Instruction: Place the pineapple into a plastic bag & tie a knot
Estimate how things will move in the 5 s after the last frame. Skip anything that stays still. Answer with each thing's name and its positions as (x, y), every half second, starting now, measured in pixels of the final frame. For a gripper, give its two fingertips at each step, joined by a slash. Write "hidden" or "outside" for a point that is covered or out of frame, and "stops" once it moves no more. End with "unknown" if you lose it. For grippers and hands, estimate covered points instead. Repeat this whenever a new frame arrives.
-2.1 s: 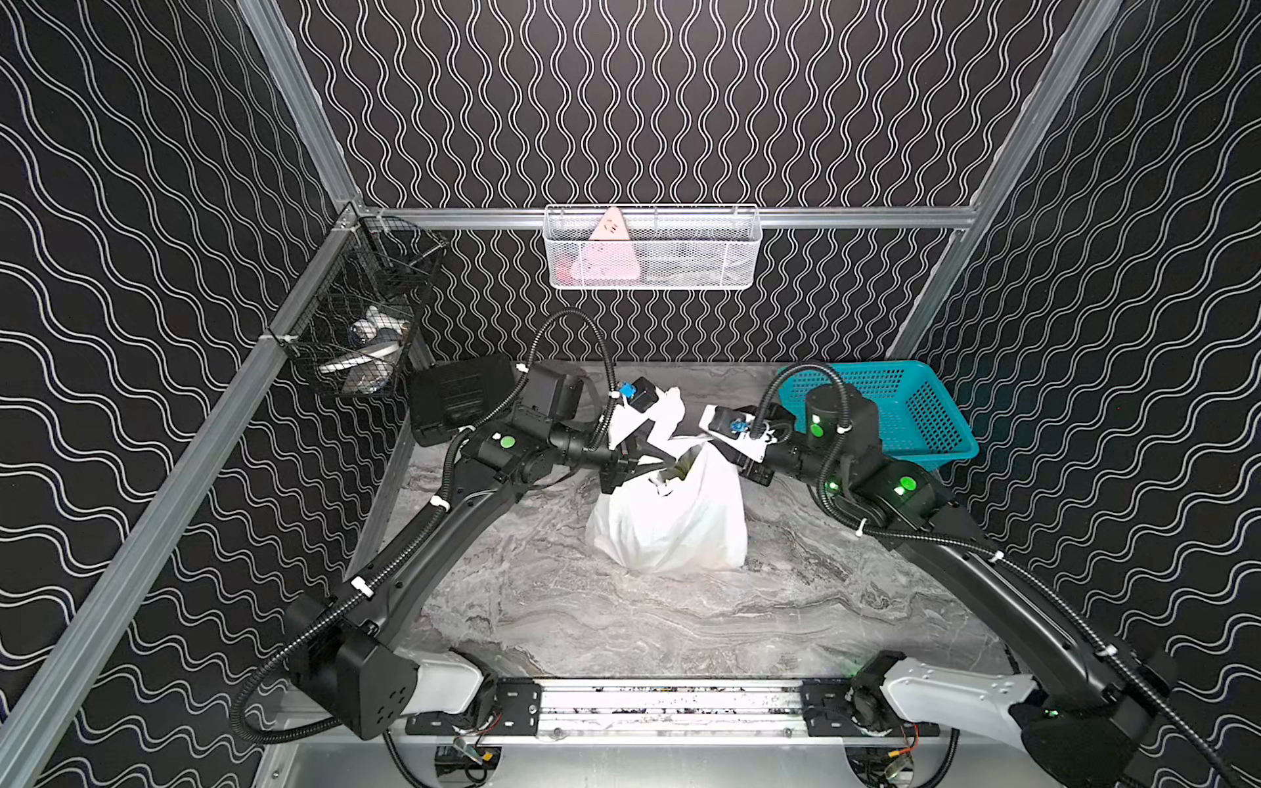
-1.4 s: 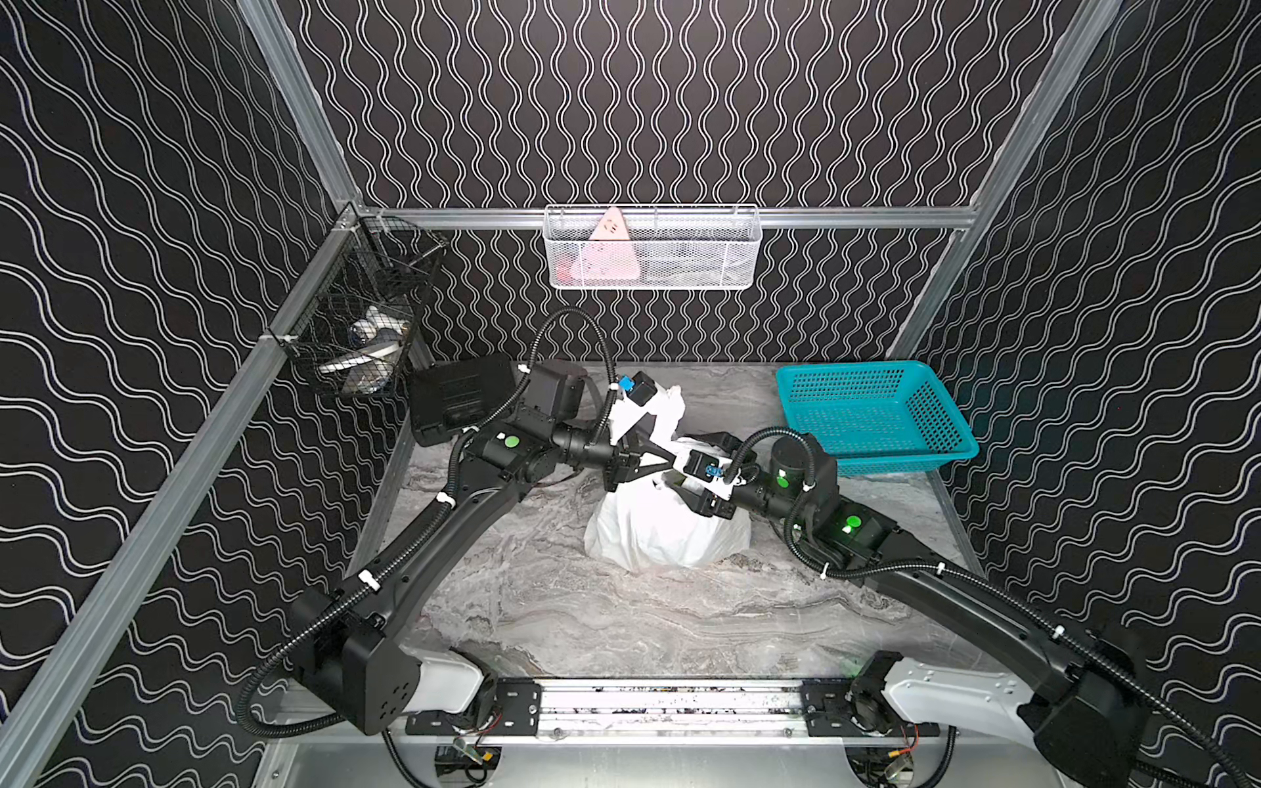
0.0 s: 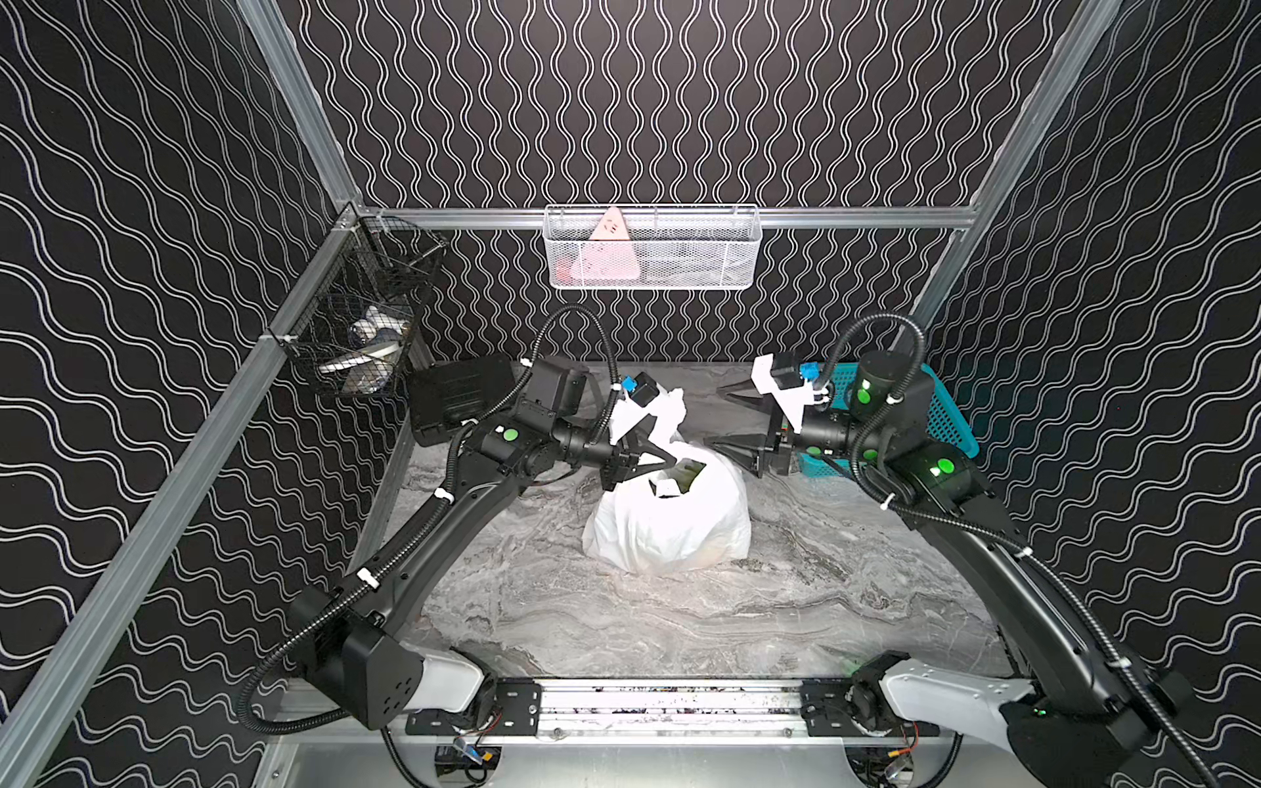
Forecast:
robot's right gripper: (705, 439)/(717, 394) (672, 433)/(675, 401) (676, 421)/(676, 419) (704, 439)/(704, 438) (696, 463)/(697, 461) (674, 486)/(675, 479) (692, 476)/(709, 419) (692, 440)/(702, 394) (689, 418)/(689, 416) (667, 483)/(667, 481) (668, 471)/(669, 469)

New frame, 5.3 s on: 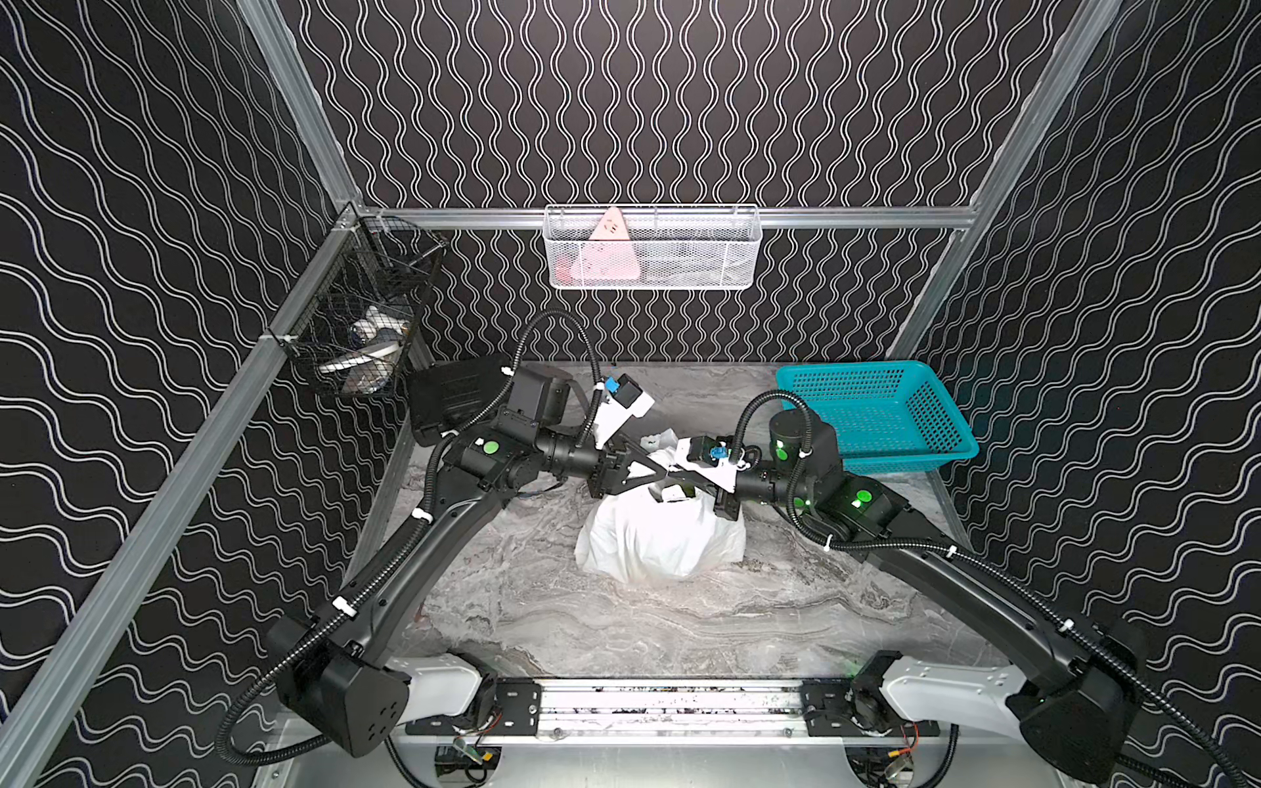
robot's left gripper: (661, 466)/(665, 474) (663, 463)/(669, 471) (666, 465)/(667, 466) (665, 459)/(665, 461) (666, 462)/(666, 463) (666, 467)/(667, 468) (667, 472)/(667, 473) (640, 425)/(654, 450) (662, 485)/(667, 494) (666, 494)/(674, 503) (625, 465)/(642, 486)
robot's right gripper: (669, 472)/(669, 470) (666, 485)/(666, 484) (664, 488)/(664, 486) (747, 488)/(761, 434) (677, 476)/(682, 440) (671, 487)/(672, 460) (663, 477)/(663, 475) (674, 466)/(674, 464) (669, 452)/(669, 451) (647, 452)/(648, 450) (649, 454)/(650, 453)

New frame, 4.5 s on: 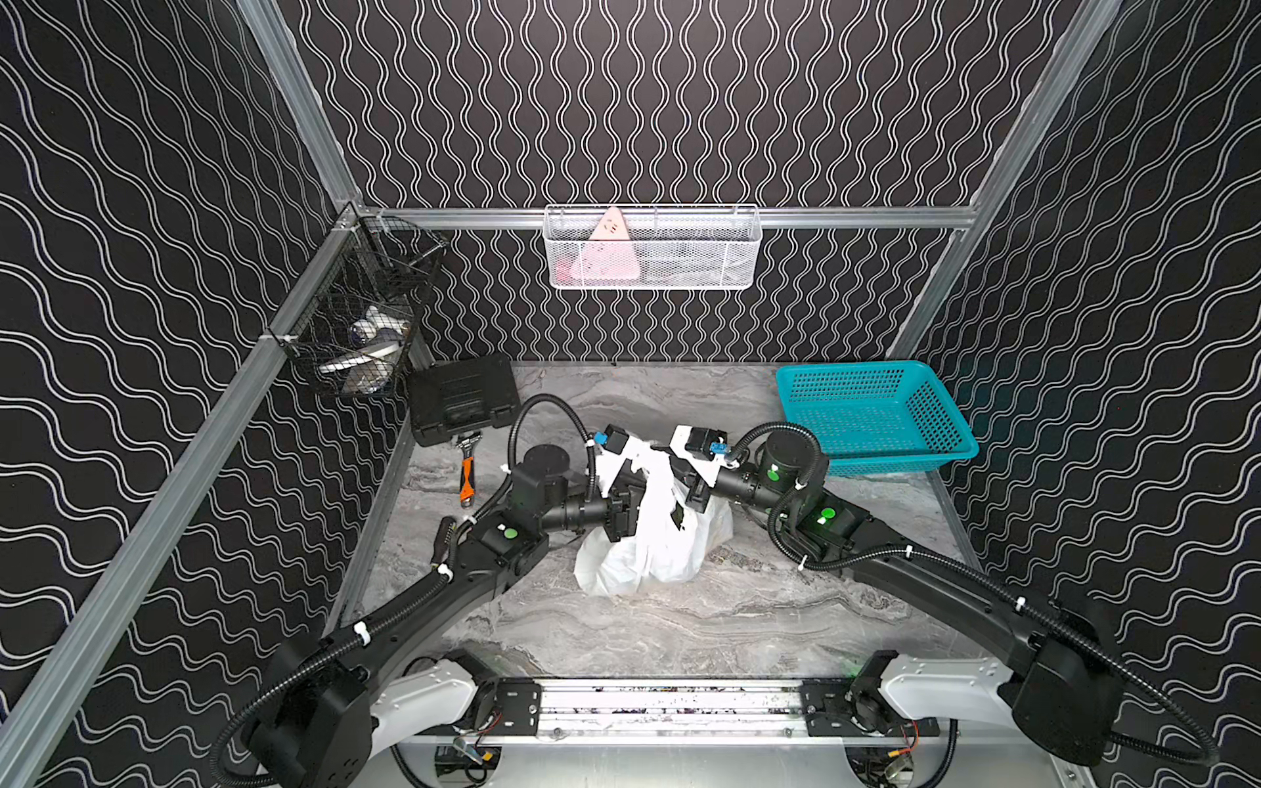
white plastic bag: (652, 524) (648, 530) (647, 532) (648, 532) (648, 532) (646, 532) (646, 532) (646, 532) (664, 547) stops
robot's left gripper: (665, 493)/(673, 503) (624, 464)/(641, 486) (633, 457)/(645, 483) (643, 462)/(649, 476) (646, 476)/(647, 477) (648, 478)/(649, 479) (648, 479)/(648, 480) (647, 480)/(647, 482) (637, 487)/(638, 488) (634, 500)/(635, 501) (636, 502)/(637, 503)
robot's right gripper: (646, 452)/(646, 451) (649, 455)/(650, 453) (648, 460)/(649, 458) (648, 461)/(648, 459) (692, 454)/(707, 431) (674, 518)/(680, 503) (659, 501)/(666, 488) (670, 484)/(671, 483) (718, 484)/(719, 482) (696, 489)/(723, 442) (709, 507)/(725, 472)

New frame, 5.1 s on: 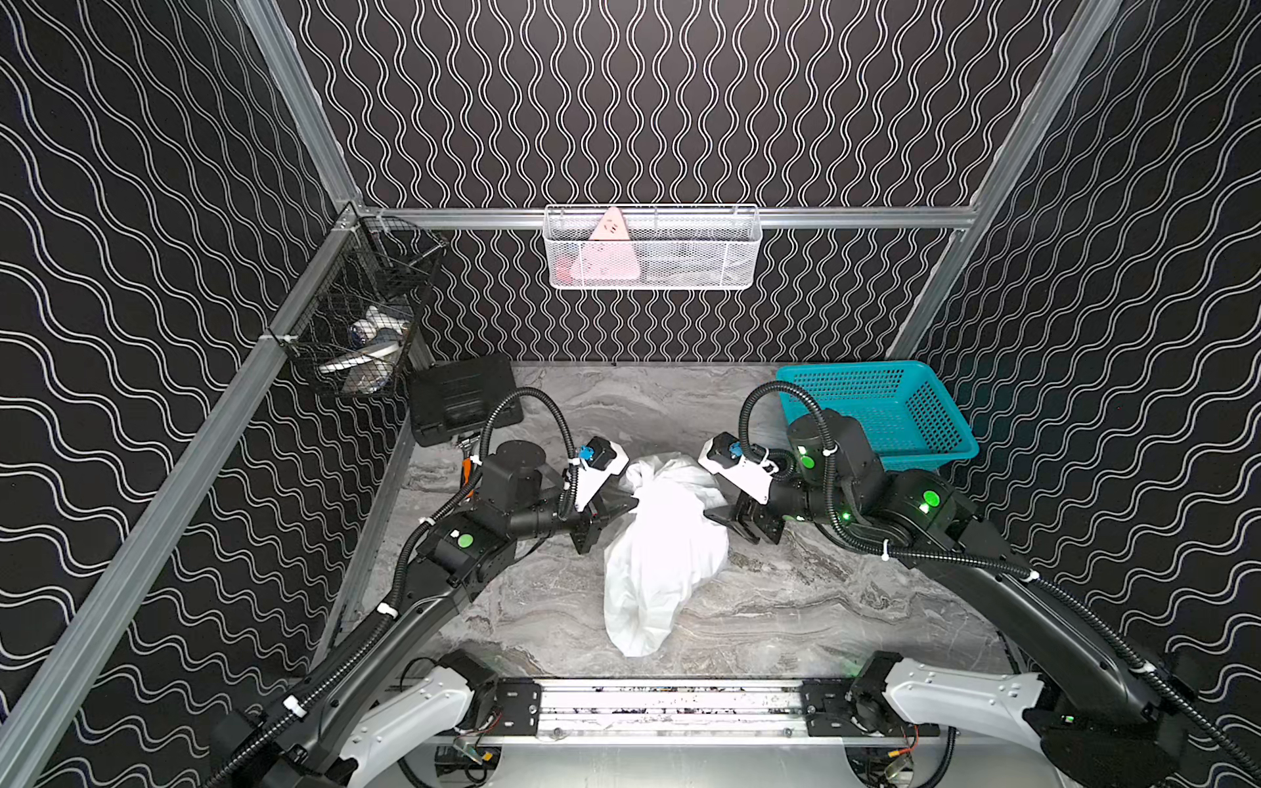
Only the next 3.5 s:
robot's left gripper: (637, 501)/(637, 502) (637, 500)/(638, 501) (625, 493)/(626, 494) (594, 507)/(595, 508) (576, 489)/(606, 507) (464, 471)/(520, 465) (488, 500)/(535, 498) (505, 473)/(550, 476)
robot's right gripper: (705, 513)/(720, 475) (682, 507)/(692, 477) (711, 455)/(712, 453) (746, 464)/(747, 463) (746, 466)/(771, 451) (846, 472)/(900, 488) (819, 495)/(865, 509) (815, 467)/(861, 480)

